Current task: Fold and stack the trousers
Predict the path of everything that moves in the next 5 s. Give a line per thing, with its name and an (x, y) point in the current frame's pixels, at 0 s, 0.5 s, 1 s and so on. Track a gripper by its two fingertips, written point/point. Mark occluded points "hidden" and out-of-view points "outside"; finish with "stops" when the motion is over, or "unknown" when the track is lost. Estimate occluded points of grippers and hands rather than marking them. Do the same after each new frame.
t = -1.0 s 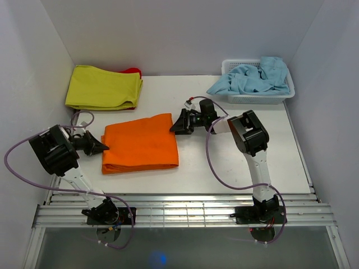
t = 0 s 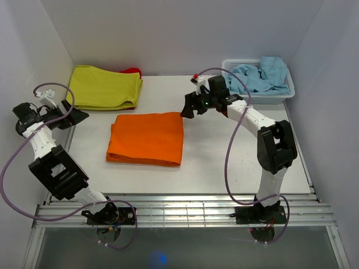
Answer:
orange folded trousers: (146, 139) (146, 139) (146, 139) (147, 138) (149, 133) (150, 128) (150, 129) (151, 130) (151, 131) (153, 133) (164, 132)
robot's left gripper: (78, 118)/(89, 114) (65, 127)/(73, 122) (71, 137)/(83, 133) (78, 141)/(85, 135) (89, 148)/(91, 139) (106, 147)/(110, 137) (112, 147)/(115, 132) (115, 150)/(118, 134) (119, 148)/(123, 132) (121, 140)/(123, 131) (135, 124)/(137, 122)
robot's right gripper: (180, 115)/(190, 110) (122, 143)/(124, 126) (119, 166)/(119, 150) (134, 165)/(134, 148) (132, 149)/(132, 148) (134, 139)/(135, 138) (133, 139)/(133, 138) (132, 139)/(132, 138) (131, 140)/(132, 140) (132, 143)/(132, 142) (157, 124)/(166, 113)

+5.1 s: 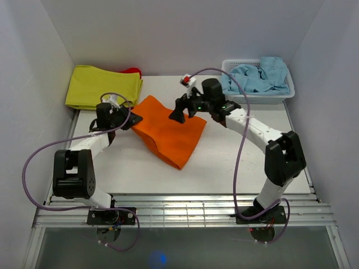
orange folded trousers: (168, 131) (177, 105) (160, 81) (145, 66) (140, 58) (130, 63) (115, 76) (100, 79) (101, 83) (99, 83) (97, 84)
robot's left gripper: (140, 119)/(142, 118) (155, 90)/(157, 89) (140, 63)/(143, 63) (133, 52)/(136, 51) (129, 40)/(132, 39) (118, 58)/(121, 57) (84, 74)/(87, 72) (70, 83)/(72, 80) (62, 87)/(75, 78) (50, 101)/(66, 93) (80, 140)/(98, 140)
robot's right gripper: (167, 118)/(177, 108) (196, 121)/(207, 112) (197, 122)/(207, 114) (197, 122)/(207, 114) (197, 122)/(207, 114) (197, 123)/(207, 115) (195, 124)/(205, 116) (195, 123)/(205, 116) (195, 126)/(205, 119) (214, 119)/(225, 112) (238, 138)/(251, 133)

